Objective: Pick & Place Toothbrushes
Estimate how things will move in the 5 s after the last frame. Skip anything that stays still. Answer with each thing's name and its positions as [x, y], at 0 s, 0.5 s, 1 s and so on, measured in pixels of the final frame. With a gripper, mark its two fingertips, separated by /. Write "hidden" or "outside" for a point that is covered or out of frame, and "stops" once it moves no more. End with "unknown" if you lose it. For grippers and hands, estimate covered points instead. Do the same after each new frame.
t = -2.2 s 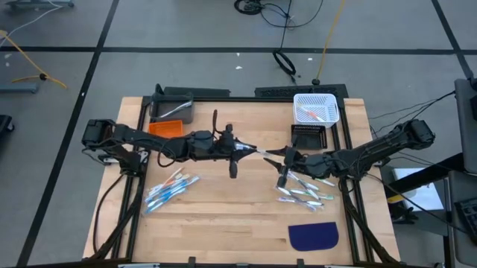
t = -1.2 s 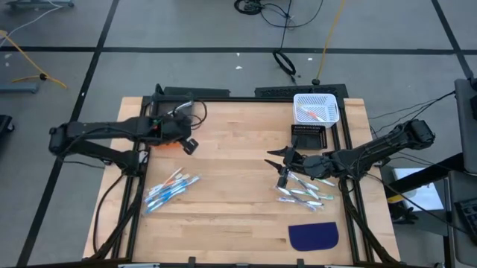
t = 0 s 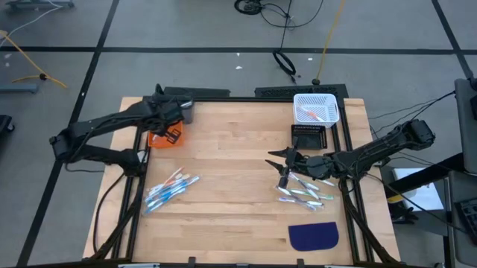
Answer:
purple toothbrush: [165, 129] [168, 130] [171, 132] stops
orange toothbrush: [169, 179] [169, 179] [169, 179] [169, 179] [169, 179] [169, 179] [169, 179] [170, 179] [174, 176] [202, 166] [231, 157]
robot's left gripper: [160, 129]/[160, 129] [161, 130]/[162, 131] [160, 126]/[166, 131] [163, 131]/[170, 136] [171, 158]/[176, 164] [162, 170]/[167, 176] [163, 175]/[168, 181] [162, 179]/[163, 180] [165, 180]/[165, 180] [197, 171]/[197, 171] [231, 153]/[231, 153]

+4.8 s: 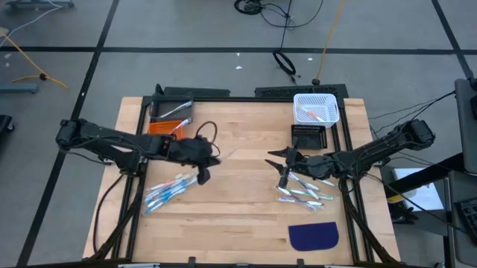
orange toothbrush: [223, 159] [242, 155] [253, 153] [255, 152] [267, 141] [286, 122] [301, 106] [308, 104] [308, 107] [309, 110] [309, 112]
robot's left gripper: [221, 161]/[221, 161] [244, 153]/[244, 153] [255, 158]/[255, 158] [255, 155]/[255, 155] [255, 152]/[255, 157] [254, 157]/[255, 164] stops
robot's right gripper: [265, 159]/[268, 153] [263, 155]/[265, 148] [256, 154]/[257, 148] [255, 151]/[255, 150] [263, 141]/[264, 141] [287, 119]/[287, 119] [307, 105]/[307, 105] [319, 103]/[319, 103] [319, 105]/[319, 105] [317, 107]/[321, 103] [309, 107]/[316, 101]

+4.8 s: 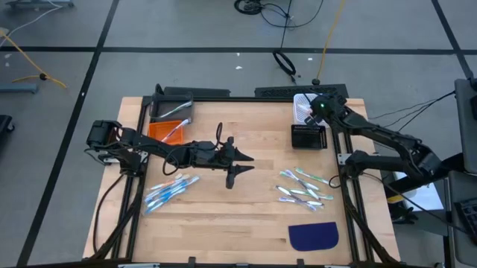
purple toothbrush: [302, 181] [302, 181] [302, 181] [302, 181] [302, 181] [302, 181] [302, 181] [293, 179] [271, 167] [269, 163] [267, 159]
robot's left gripper: [254, 160]/[254, 167] [253, 159]/[254, 166] [253, 159]/[254, 166] [253, 159]/[254, 166] [253, 159]/[253, 166] [253, 159]/[253, 166] [253, 159]/[253, 166] [253, 159]/[253, 166] [254, 158]/[254, 165] [254, 153]/[255, 160] [254, 147]/[256, 154]
robot's right gripper: [315, 107]/[322, 101] [298, 118]/[303, 111] [293, 155]/[294, 148] [297, 178]/[298, 172] [299, 186]/[300, 180] [300, 185]/[301, 179] [301, 184]/[302, 180] [291, 179]/[292, 179] [268, 165]/[268, 165] [266, 158]/[266, 158] [267, 164]/[267, 164]

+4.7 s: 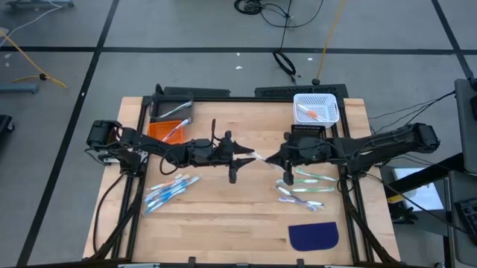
purple toothbrush: [268, 162] [265, 157] [262, 152] [258, 149] [255, 148] [249, 146] [241, 142] [198, 127] [176, 125] hidden hidden
robot's left gripper: [254, 151]/[255, 158] [254, 146]/[256, 154] [255, 147]/[256, 154] [256, 147]/[256, 153] [256, 148]/[256, 148] [256, 147]/[256, 147] [240, 140]/[240, 140] [199, 127]/[199, 127] [174, 122]/[174, 122] [169, 126]/[169, 126] [167, 127]/[167, 127]
robot's right gripper: [266, 160]/[266, 160] [267, 162]/[267, 162] [264, 150]/[264, 150] [259, 148]/[259, 148] [259, 148]/[259, 148] [259, 150]/[260, 149] [259, 154]/[261, 146] stops

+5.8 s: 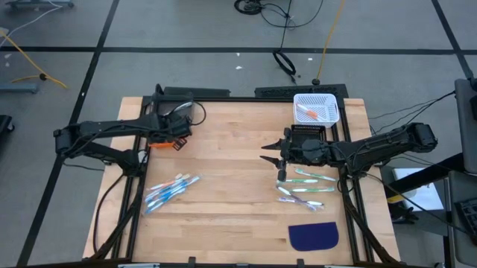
orange toothbrush: [169, 183] [169, 183] [169, 183] [169, 183] [169, 183] [174, 180] [186, 175] [206, 169] [224, 164] [238, 161] [248, 159]
blue toothbrush: [165, 190] [165, 190] [165, 190] [165, 190] [165, 190] [171, 187] [185, 181] [208, 174] [227, 178] [235, 181] [234, 182]
robot's left gripper: [166, 126]/[171, 131] [175, 155]/[179, 160] [170, 172]/[174, 178] [170, 181]/[173, 186] [171, 184]/[172, 185] [177, 182]/[177, 182] [189, 170]/[189, 170] [212, 168]/[212, 168] [228, 167]/[228, 167] [236, 164]/[236, 164] [248, 161]/[248, 161]
robot's right gripper: [260, 156]/[262, 148] [260, 156]/[262, 148] [260, 156]/[262, 148] [260, 156]/[262, 148] [260, 156]/[262, 148] [260, 156]/[262, 148] [260, 156]/[262, 148] [255, 160]/[256, 153] [249, 161]/[249, 153] stops

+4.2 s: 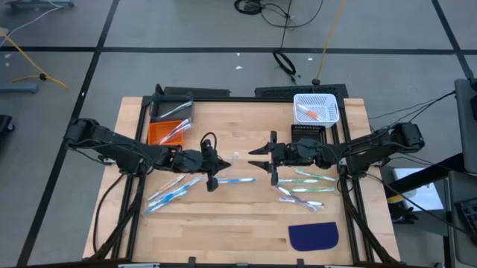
orange toothbrush: [232, 162] [242, 160] [252, 158] [265, 151] [282, 134] [299, 118] [307, 111] stops
robot's left gripper: [231, 165]/[231, 165] [239, 160]/[239, 160] [253, 160]/[253, 160] [251, 157]/[251, 157] [244, 153]/[245, 159] [240, 159]/[241, 165] stops
robot's right gripper: [249, 161]/[249, 154] [249, 161]/[249, 154] [249, 160]/[249, 155] [249, 158]/[249, 158] [262, 142]/[262, 142] [294, 110]/[294, 110] [315, 99]/[315, 99] [320, 102]/[320, 102] [318, 107]/[320, 105] [314, 106]/[322, 100] [304, 127]/[309, 121]

